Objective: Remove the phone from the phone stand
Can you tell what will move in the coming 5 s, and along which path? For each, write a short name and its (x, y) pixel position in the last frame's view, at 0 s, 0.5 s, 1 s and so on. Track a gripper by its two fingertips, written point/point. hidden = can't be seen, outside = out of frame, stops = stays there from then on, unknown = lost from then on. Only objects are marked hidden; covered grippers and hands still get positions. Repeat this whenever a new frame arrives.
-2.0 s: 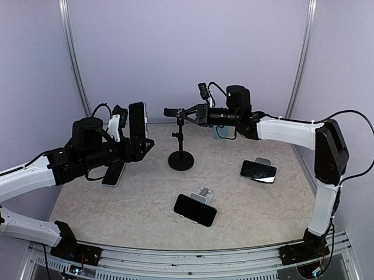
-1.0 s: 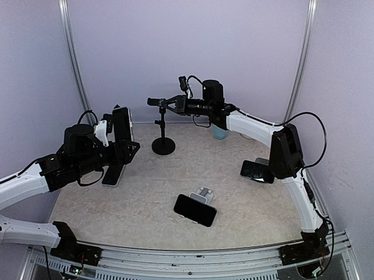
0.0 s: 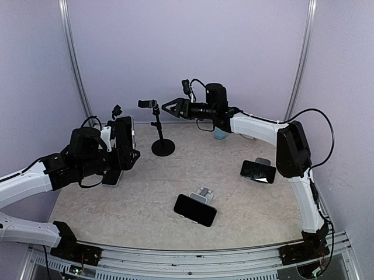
black phone with silver edge: (124, 139) (137, 148) (149, 160) (156, 170) (156, 175) stops
robot's left gripper: (122, 154)/(138, 154) (131, 163)/(148, 163) (142, 174)/(160, 176) (145, 182)/(163, 183) (145, 183)/(163, 184) (144, 182)/(165, 184) (142, 166)/(164, 167) (147, 157)/(169, 163) (149, 154)/(171, 163) (151, 151)/(172, 163) (154, 154)/(175, 168)
robot's right gripper: (164, 107)/(172, 110) (177, 110)/(187, 110) (197, 132)/(208, 130) (201, 138)/(212, 135) (201, 139)/(212, 136) (202, 140)/(213, 137) (208, 160)/(217, 156) (216, 198)/(223, 197) (213, 208)/(218, 207) (210, 213)/(213, 212) (210, 211)/(210, 211)

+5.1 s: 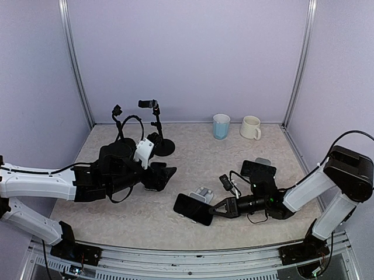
black phone with blue edge: (193, 209) (192, 201) (191, 208) (190, 211) (190, 212) (188, 206) (176, 189) (166, 179) (162, 177) (159, 175) (157, 173)
white folding phone stand: (196, 204) (196, 204) (196, 204) (196, 204) (196, 204) (196, 204) (196, 204) (196, 204) (194, 203) (194, 187) (188, 166)
robot's left gripper: (155, 154)/(175, 170) (156, 154)/(175, 174) (177, 189)/(183, 219) (184, 198)/(184, 227) (183, 202)/(183, 223) (182, 196)/(185, 218) (166, 184)/(176, 205) (156, 177)/(169, 195) (152, 175)/(166, 193) (149, 173)/(164, 190) (147, 171)/(162, 187)
robot's right gripper: (210, 210)/(210, 210) (208, 202)/(209, 201) (206, 205)/(207, 205) (205, 208)/(205, 208) (204, 209)/(204, 209) (204, 202)/(206, 200) (211, 193)/(216, 192) (202, 208)/(208, 207) (196, 202)/(199, 202) (198, 185)/(200, 184) (192, 163)/(193, 163)

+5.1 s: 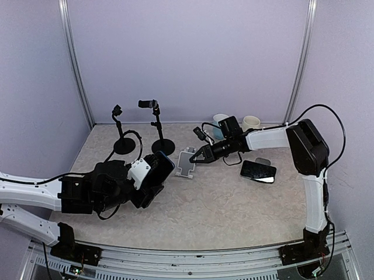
black phone with blue edge: (157, 173) (156, 172) (156, 172) (156, 172) (161, 173) (183, 172) (189, 175) (189, 181) stops
white folding phone stand: (187, 162) (194, 152) (195, 148) stops
robot's left gripper: (147, 171)/(162, 187) (146, 171)/(161, 187) (147, 172)/(163, 186) (148, 172)/(163, 186) (152, 174)/(167, 188) (173, 175)/(189, 185) (180, 181)/(198, 183) (180, 185)/(198, 186) (179, 185)/(196, 185) (178, 183)/(201, 183) (179, 173)/(203, 173)
robot's right gripper: (192, 160)/(193, 160) (199, 149)/(200, 149) (198, 146)/(199, 146) (199, 151)/(202, 151) (199, 146)/(202, 145) (207, 135)/(211, 132) (223, 142)/(227, 140) (233, 148)/(238, 147) (238, 150)/(241, 149) (240, 150)/(244, 149) (249, 151)/(260, 150)

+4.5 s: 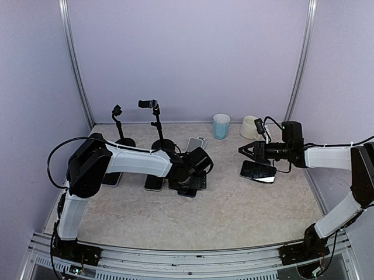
glossy black phone in clear case: (258, 171) (258, 171) (258, 171) (257, 172) (257, 173) (258, 174) (258, 174) (258, 174) (256, 175) (245, 180) (231, 193)
dark grey round-base phone stand: (260, 170) (260, 170) (260, 170) (259, 170) (260, 171) (261, 172) (262, 172) (261, 173) (260, 173) (248, 178) (234, 190)
robot's left gripper: (178, 183)/(201, 183) (179, 173)/(203, 173) (179, 168)/(203, 170) (179, 165)/(203, 168) (177, 163)/(201, 165) (177, 162)/(201, 165) (177, 162)/(201, 165) (177, 162)/(201, 165) (177, 158)/(201, 163) (186, 155)/(208, 168) (206, 176)/(218, 204)
robot's right gripper: (240, 150)/(244, 149) (249, 151)/(260, 150) (253, 158)/(264, 157) (255, 159)/(261, 159) (256, 163)/(259, 164) (259, 164)/(264, 166) (263, 162)/(265, 163) (265, 165)/(265, 166) (263, 165)/(264, 165) (253, 168)/(253, 168) (235, 177)/(235, 177)

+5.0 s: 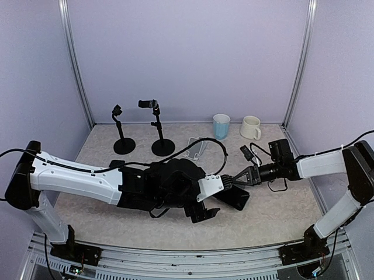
glossy black phone in clear case: (230, 195) (222, 208) (220, 213) (220, 216) (220, 216) (220, 216) (213, 212) (212, 192) (206, 180) (197, 161) (196, 158)
dark grey round-base phone stand: (233, 191) (223, 205) (222, 210) (221, 212) (221, 212) (221, 212) (220, 211) (221, 208) (227, 174) (230, 153) (233, 150)
robot's left gripper: (209, 181)/(218, 210) (205, 195)/(203, 226) (204, 198)/(201, 228) (203, 201)/(199, 229) (207, 200)/(204, 224) (206, 201)/(204, 223) (200, 197)/(198, 219) (196, 180)/(200, 204) (187, 174)/(196, 195) (177, 162)/(190, 181) (175, 161)/(189, 177)
robot's right gripper: (232, 181)/(232, 181) (222, 194)/(222, 194) (219, 199)/(220, 199) (217, 201)/(218, 201) (217, 201)/(217, 201) (217, 201)/(217, 201) (215, 199)/(215, 199) (217, 196)/(217, 196) (227, 161)/(227, 161) (230, 142)/(230, 142) (235, 140)/(235, 140)

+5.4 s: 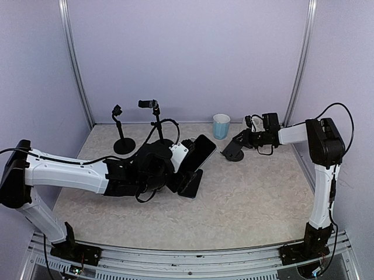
glossy black phone in clear case: (197, 156) (196, 153) (193, 148) (192, 145) (192, 147) (193, 150) (193, 153) (203, 164) (223, 177) (234, 181) (237, 180)
robot's left gripper: (179, 161)/(194, 175) (181, 162)/(198, 171) (180, 157)/(199, 161) (181, 156)/(201, 157) (179, 161)/(199, 161) (182, 161)/(201, 163) (179, 162)/(205, 166) (169, 169)/(194, 175) (164, 165)/(189, 169) stops
robot's right gripper: (234, 139)/(237, 141) (236, 133)/(246, 140) (228, 137)/(237, 141) (205, 148)/(211, 150) (196, 154)/(200, 157) (196, 153)/(196, 154) (196, 155)/(196, 155) (207, 165)/(208, 165) (231, 182)/(231, 183) (239, 183)/(240, 183) (242, 181)/(244, 183)

